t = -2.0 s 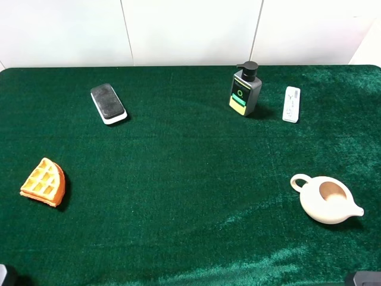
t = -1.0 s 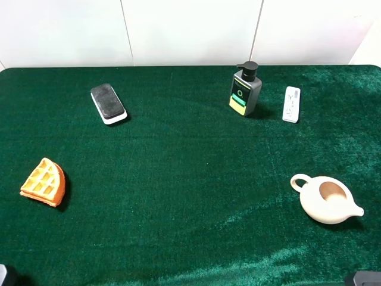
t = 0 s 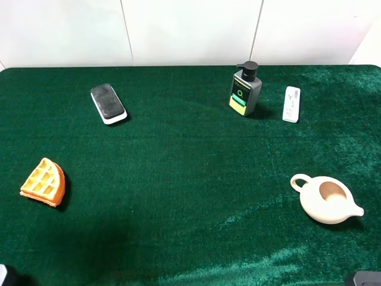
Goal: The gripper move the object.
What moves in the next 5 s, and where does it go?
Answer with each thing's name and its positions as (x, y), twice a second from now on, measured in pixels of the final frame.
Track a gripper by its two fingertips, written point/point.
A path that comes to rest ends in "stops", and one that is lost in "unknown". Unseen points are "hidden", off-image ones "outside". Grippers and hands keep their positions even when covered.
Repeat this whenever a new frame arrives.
black and white board eraser: (109, 104) (109, 104) (109, 104) (109, 104) (109, 104) (109, 104) (109, 104) (108, 102) (107, 97) (106, 93) (114, 88)
black robot gripper: outside (0, 92)/(34, 75) (25, 90)/(76, 74) (55, 91)/(102, 76) (69, 97)/(112, 81) (78, 105)/(118, 89) (87, 113)/(123, 97) (92, 113)/(124, 99) (93, 108)/(122, 96) (95, 103)/(121, 93) (103, 100)/(129, 91)

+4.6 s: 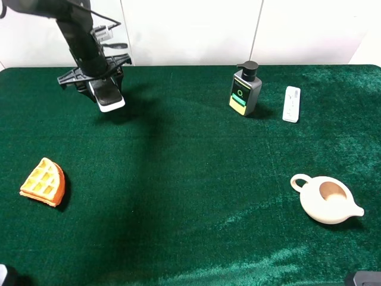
black and white board eraser: (106, 92) (116, 87) (123, 71) (150, 72) (180, 77) (211, 92) (242, 109) (262, 138) (271, 164) (267, 178) (262, 180)
black robot gripper: (95, 102)/(120, 92) (104, 100)/(132, 91) (108, 81)/(140, 74) (135, 80)/(169, 76) (163, 81)/(201, 82) (194, 93)/(233, 97) (226, 107)/(263, 114) (247, 135)/(279, 144) (257, 159)/(286, 169) (252, 172)/(281, 182) (248, 172)/(276, 184)

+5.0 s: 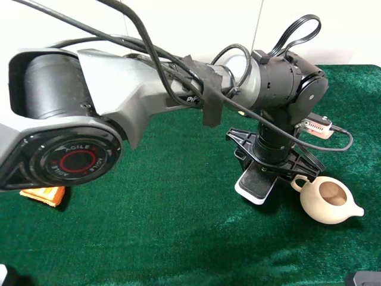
black robot gripper: (248, 172)/(276, 184) (241, 168)/(281, 187) (239, 164)/(285, 188) (240, 152)/(290, 177) (238, 125)/(292, 152) (232, 91)/(289, 120) (226, 58)/(287, 88) (133, 79)/(208, 106) (32, 105)/(123, 129) outside outside

